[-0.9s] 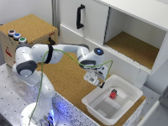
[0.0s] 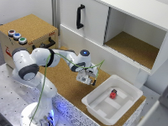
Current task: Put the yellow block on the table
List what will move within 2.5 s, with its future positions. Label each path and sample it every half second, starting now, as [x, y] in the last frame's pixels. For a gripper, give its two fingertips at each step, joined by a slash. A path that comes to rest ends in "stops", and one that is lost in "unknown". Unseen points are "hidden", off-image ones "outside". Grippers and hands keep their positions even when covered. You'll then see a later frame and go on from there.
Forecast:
gripper: [88, 76]/[85, 75] [90, 73]/[87, 72] [95, 73]/[92, 71] [97, 73]/[94, 72] [99, 72]/[91, 68] [99, 67]/[90, 64]

